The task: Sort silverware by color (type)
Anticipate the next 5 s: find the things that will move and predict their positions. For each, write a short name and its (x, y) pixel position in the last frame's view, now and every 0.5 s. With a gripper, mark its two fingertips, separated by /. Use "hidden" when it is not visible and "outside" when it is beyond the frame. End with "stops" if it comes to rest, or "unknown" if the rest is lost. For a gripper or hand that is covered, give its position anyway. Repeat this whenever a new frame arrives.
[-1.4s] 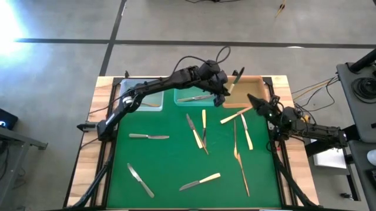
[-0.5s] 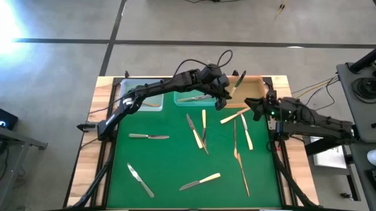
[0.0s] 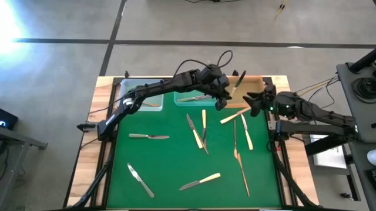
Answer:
cream-handled knife: (238, 84) (239, 85) (240, 85) (242, 84) (244, 82) (244, 85) (243, 88) (242, 91) stops
robot's left gripper: (231, 96)/(232, 97) (233, 99)/(234, 100) (235, 100)/(235, 101) (235, 101)/(236, 102) (232, 99)/(235, 104) (232, 102)/(234, 106) (226, 91)/(228, 95) (194, 90)/(198, 94) (171, 99)/(174, 103) (164, 95)/(167, 101) (156, 89)/(159, 95)
robot's right gripper: (241, 97)/(244, 94) (235, 96)/(238, 93) (232, 97)/(233, 94) (232, 96)/(233, 95) (239, 91)/(239, 90) (242, 88)/(243, 87) (241, 91)/(242, 90) (243, 93)/(246, 89) (249, 119)/(251, 116) (248, 131)/(251, 130) (246, 143)/(250, 141)

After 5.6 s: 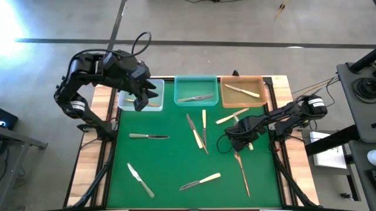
cream-handled knife: (244, 132) (244, 113) (243, 93) (245, 84) (243, 87) stops
cream-handled knife: (232, 116) (227, 118) (223, 119) (221, 120) (221, 120) (221, 120) (221, 120) hidden hidden hidden hidden
robot's left gripper: (156, 89)/(158, 95) (156, 89)/(158, 95) (157, 80)/(160, 87) (161, 75)/(165, 81) (156, 69)/(160, 75) (155, 69)/(159, 75) (145, 66)/(150, 73) (135, 69)/(139, 74) stops
robot's right gripper: (245, 145)/(247, 143) (250, 144)/(252, 143) (248, 111)/(249, 110) (253, 93)/(254, 91) (252, 93)/(255, 90) (241, 105)/(243, 103) (220, 127)/(219, 124) (209, 128)/(207, 125) stops

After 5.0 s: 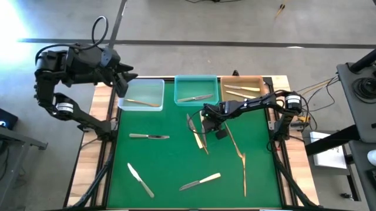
cream-handled knife: hidden hidden (222, 106) hidden (237, 95) (237, 98) stops
robot's right gripper: (207, 127)/(206, 125) (208, 125)/(207, 123) (213, 107)/(213, 105) (228, 90)/(229, 88) (229, 90)/(230, 88) (230, 94)/(234, 88) (238, 125)/(242, 122) (244, 161)/(249, 159) (241, 180)/(246, 179) (240, 187)/(245, 185) (245, 183)/(245, 182)

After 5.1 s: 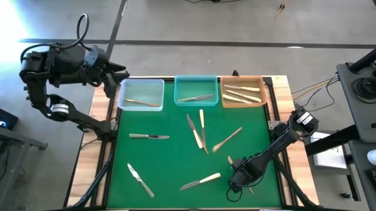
slim copper knife: (241, 175) (242, 155) (233, 127) (222, 107) (220, 96) (222, 87) (223, 87) (222, 87) (220, 86) hidden (150, 73)
slim copper knife: (227, 139) (230, 133) (234, 137) (229, 141) (228, 136) (231, 132) (235, 136) (233, 140) (228, 140) (226, 137) (227, 134)
robot's left gripper: (127, 69)/(130, 74) (121, 68)/(125, 73) (133, 69)/(137, 74) (163, 74)/(165, 81) (196, 76)/(198, 83) (218, 82)/(220, 87) (222, 81)/(225, 87) (225, 86)/(225, 87) (212, 79)/(212, 79) (170, 72)/(171, 73) (154, 72)/(154, 73)
robot's right gripper: (246, 183)/(246, 183) (247, 165)/(248, 164) (236, 135)/(237, 135) (223, 116)/(224, 115) (228, 96)/(228, 95) (224, 92)/(224, 92) (224, 91)/(224, 90) (224, 90)/(224, 90) (225, 91)/(226, 89) (229, 102)/(233, 98) (230, 108)/(233, 106)

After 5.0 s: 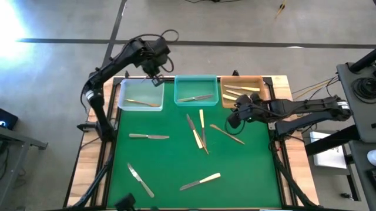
slim copper knife: (150, 73) (140, 87) (147, 99) (149, 100) stops
slim copper knife: (227, 134) (229, 134) (230, 134) (230, 133) (230, 132) (229, 131) (227, 126) (216, 106) (206, 89) (198, 86) (189, 85)
robot's left gripper: (154, 72)/(154, 73) (143, 86)/(143, 86) (143, 88)/(145, 90) (164, 82)/(165, 84) (168, 74)/(169, 78) (168, 76)/(168, 79) (167, 83)/(167, 86) (187, 95)/(185, 99) (192, 80)/(193, 83) (196, 86)/(196, 90) (199, 86)/(199, 89)
robot's right gripper: (230, 108)/(233, 106) (223, 112)/(226, 109) (221, 119)/(224, 116) (228, 132)/(232, 131) (227, 142)/(231, 141) (230, 143)/(230, 143) (231, 132)/(231, 132) (214, 102)/(215, 102) (211, 95)/(211, 95) (203, 91)/(203, 91) (197, 90)/(197, 90)

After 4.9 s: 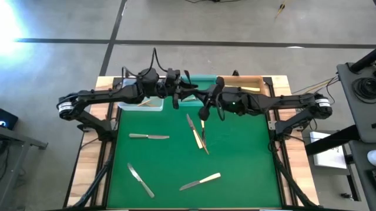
slim copper knife: (190, 86) (185, 85) hidden (145, 84) (143, 92) (145, 96) (146, 101) hidden hidden hidden hidden
cream-handled knife: (203, 128) (203, 128) (203, 128) (203, 128) (203, 128) (203, 128) (203, 128) (206, 129) (209, 130) (216, 131) (226, 129)
robot's left gripper: (198, 87)/(198, 90) (199, 86)/(199, 86) (176, 75)/(176, 75) (148, 83)/(148, 83) (142, 91)/(143, 92) (161, 92)/(162, 93) (168, 106)/(167, 107) (164, 110)/(164, 111) (161, 106)/(160, 107) (157, 105)/(157, 107) (160, 100)/(160, 102)
robot's right gripper: (198, 90)/(198, 89) (199, 89)/(199, 89) (206, 89)/(207, 88) (211, 95)/(212, 93) (212, 96)/(213, 95) (212, 108)/(213, 107) (205, 119)/(210, 116) (199, 119)/(204, 117) (201, 119)/(203, 119) (206, 120)/(208, 120) (228, 101)/(229, 101)

